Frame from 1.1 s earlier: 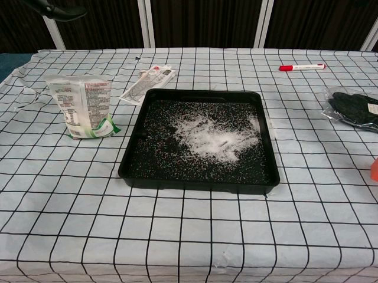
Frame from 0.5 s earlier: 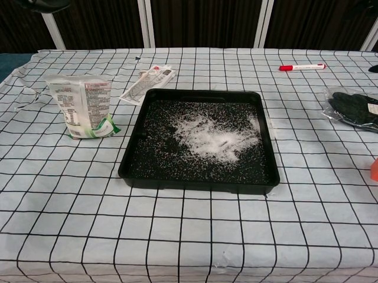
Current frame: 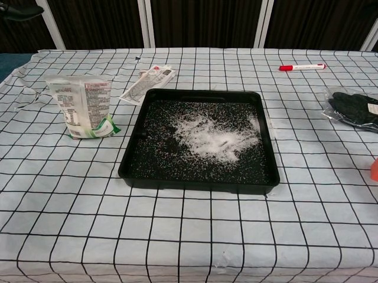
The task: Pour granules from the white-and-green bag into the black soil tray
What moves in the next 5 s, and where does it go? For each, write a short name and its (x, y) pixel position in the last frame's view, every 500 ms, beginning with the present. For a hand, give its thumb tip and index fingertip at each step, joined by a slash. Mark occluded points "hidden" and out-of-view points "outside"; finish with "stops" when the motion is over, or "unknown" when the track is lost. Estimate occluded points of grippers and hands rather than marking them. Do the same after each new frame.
white-and-green bag: (83, 107) (83, 107) (83, 107) (84, 107) (86, 107) (91, 107) (97, 104) (97, 87) (103, 57) (123, 33) (141, 32)
left robot hand: (44, 9)/(47, 0) outside outside (49, 134)/(59, 90) (83, 132)/(89, 94) (96, 128)/(97, 97) (101, 118)/(101, 95) (101, 103)/(103, 79) (103, 76)/(109, 48) (119, 51)/(129, 22) (135, 49)/(146, 20)

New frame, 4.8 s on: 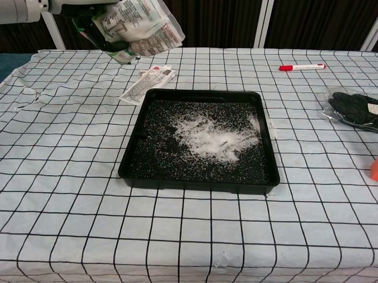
white-and-green bag: (132, 27) (153, 40) (159, 47) (153, 31) (130, 25) (88, 54) (94, 85) (110, 97) (109, 106) (107, 110) (106, 111)
left robot hand: (129, 44)/(139, 15) (143, 56)/(156, 27) (149, 60)/(163, 33) (149, 42)/(157, 16) (133, 36)/(135, 10) (95, 68)/(91, 42) (100, 98)/(98, 75) (115, 109)/(114, 87) (115, 118)/(113, 95) (106, 126)/(105, 93) (74, 120)/(78, 72)

